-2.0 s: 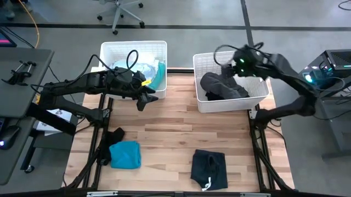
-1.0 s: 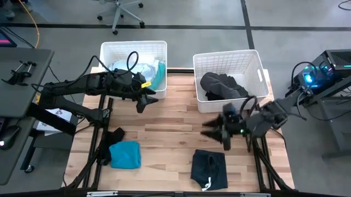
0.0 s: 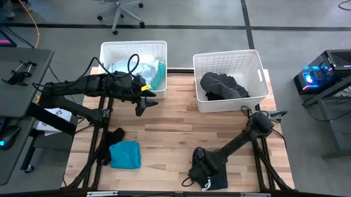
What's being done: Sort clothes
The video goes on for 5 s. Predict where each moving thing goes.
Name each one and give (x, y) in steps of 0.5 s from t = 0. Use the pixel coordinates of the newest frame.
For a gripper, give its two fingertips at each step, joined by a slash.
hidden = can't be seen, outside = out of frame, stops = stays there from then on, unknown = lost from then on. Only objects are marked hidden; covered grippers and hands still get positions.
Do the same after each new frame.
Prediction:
navy drawstring shorts: (210, 170) (209, 168) (210, 144) (213, 94) (243, 60) (229, 84) (232, 85) stops
robot's left gripper: (156, 96)/(158, 103) (156, 96)/(158, 103) (158, 95)/(159, 102) (158, 94)/(160, 101) (158, 94)/(160, 101) (158, 94)/(160, 101) (158, 94)/(160, 101) (158, 96)/(160, 103) (158, 100)/(159, 108) (123, 127)/(126, 134) (128, 142)/(131, 147)
robot's right gripper: (207, 172)/(214, 168) (211, 168)/(211, 168) (209, 145)/(209, 145) (219, 88)/(219, 88) (247, 57)/(247, 57) (233, 92)/(234, 92) (227, 82)/(235, 80) (219, 77)/(227, 74) (191, 111)/(196, 105) (181, 126)/(185, 121) (178, 122)/(183, 116)

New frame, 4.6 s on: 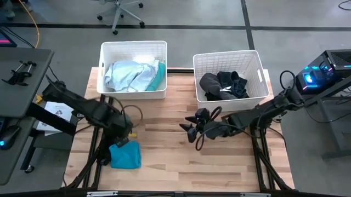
bright blue folded garment: (125, 155) (128, 153) (131, 151) (147, 136) (144, 83) (139, 71) stops
black garment: (111, 146) (111, 143) (111, 141) (111, 141) (111, 141) (111, 141) (111, 141) (111, 141) (112, 142) (114, 143) (151, 140)
robot's left gripper: (116, 133)/(121, 140) (131, 144)/(134, 150) (136, 146)/(136, 147) (147, 128)/(147, 128) (146, 62)/(146, 62) (141, 69)/(141, 69) (141, 64)/(145, 68) (131, 96)/(135, 100) (114, 139)/(119, 141) (116, 142)/(119, 145) (150, 142)/(150, 142)
robot's right gripper: (180, 125)/(184, 119) (178, 122)/(182, 116) (178, 124)/(182, 119) (190, 122)/(193, 116) (190, 120)/(194, 115) (192, 122)/(195, 117) (188, 126)/(192, 121) (188, 125)/(193, 117) (196, 127)/(199, 118) stops

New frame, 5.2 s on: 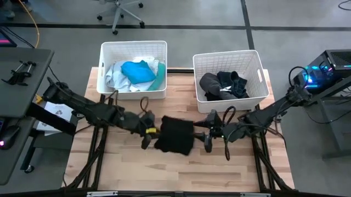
bright blue folded garment: (138, 72) (138, 72) (138, 72) (138, 72) (138, 72) (138, 70) (138, 66) (139, 67) (137, 80) (135, 86) (135, 85)
black garment: (175, 135) (167, 126) (166, 121) (190, 95) (220, 83) (233, 82) (231, 81) (232, 82) stops
white basket of light clothes: (133, 70) (133, 70) (133, 70) (133, 70) (133, 70) (134, 68) (135, 64) (135, 65) (133, 80) (133, 86) (133, 86)
robot's left gripper: (164, 137)/(164, 137) (176, 124)/(176, 124) (177, 117)/(177, 117) (165, 105)/(165, 108) (136, 87)/(139, 89) (141, 92)/(144, 98) (143, 98)/(145, 104) (143, 82)/(145, 88) (141, 102)/(141, 102) (139, 106)/(139, 107) (144, 104)/(146, 110)
robot's right gripper: (190, 133)/(193, 125) (173, 124)/(175, 115) (166, 130)/(165, 124) (187, 90)/(187, 90) (230, 69)/(231, 68) (229, 81)/(236, 80) (219, 85)/(223, 83) (206, 94)/(211, 91) (202, 112)/(203, 106) (204, 115)/(206, 108) (223, 112)/(225, 105)

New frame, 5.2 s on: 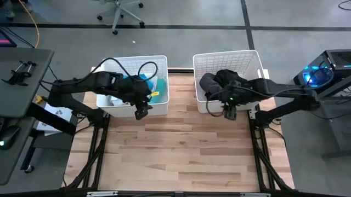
navy drawstring shorts: (233, 85) (223, 97) (227, 93) (230, 88) stops
black garment: (234, 83) (225, 91) (229, 85) (232, 75) stops
white basket of dark clothes: (230, 81) (221, 92) (224, 89) (226, 83) stops
robot's left gripper: (149, 102)/(151, 108) (154, 107)/(155, 114) (154, 108)/(154, 114) (149, 104)/(150, 111) (152, 105)/(153, 111) (140, 103)/(141, 107) (134, 91)/(136, 94) (137, 90)/(139, 94) (138, 96)/(140, 100) (137, 94)/(139, 98) (140, 94)/(142, 97)
robot's right gripper: (222, 107)/(223, 100) (206, 115)/(207, 115) (214, 110)/(214, 109) (213, 104)/(215, 100) (202, 108)/(204, 103) (209, 113)/(211, 108) (230, 128)/(229, 124) (216, 132)/(216, 131) (229, 117)/(229, 117) stops

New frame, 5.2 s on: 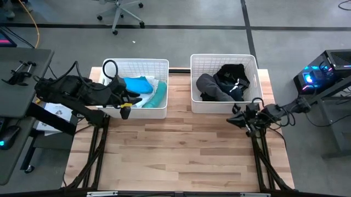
robot's left gripper: (140, 95)/(142, 98) (140, 95)/(142, 98) (126, 86)/(126, 90) (141, 102)/(139, 107) (152, 103)/(152, 105) (144, 107)/(142, 110) (134, 105)/(133, 109) (132, 104)/(131, 108) (134, 108)/(134, 112) (128, 115)/(125, 118) (134, 116)/(132, 120)

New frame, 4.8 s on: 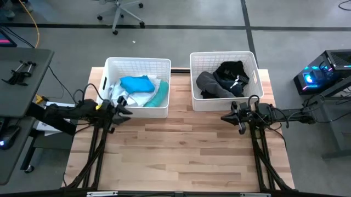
robot's left gripper: (133, 115)/(132, 119) (122, 114)/(120, 118) (119, 98)/(115, 99) (133, 107)/(131, 108) (131, 111)/(129, 114) (135, 117)/(134, 121) (138, 116)/(137, 120) stops

